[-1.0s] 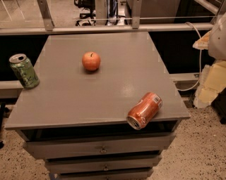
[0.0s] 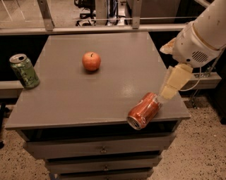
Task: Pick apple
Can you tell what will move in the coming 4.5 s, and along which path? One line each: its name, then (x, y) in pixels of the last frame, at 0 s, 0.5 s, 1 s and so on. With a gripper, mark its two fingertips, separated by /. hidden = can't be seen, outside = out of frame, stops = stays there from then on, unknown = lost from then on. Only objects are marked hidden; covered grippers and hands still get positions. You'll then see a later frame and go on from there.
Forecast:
red apple: (91, 61) (91, 61) (91, 61) (91, 61) (91, 61) (91, 61) (91, 61) (91, 61) (91, 59) (94, 55)
robot gripper: (161, 101)/(161, 50) (135, 92)/(139, 46) (133, 91)/(137, 46) (116, 88)/(123, 46) (101, 83)/(110, 45) (92, 78)/(104, 45) (86, 74)/(98, 48) (83, 71)/(93, 51) (84, 66)/(91, 53) (87, 62)/(94, 48)

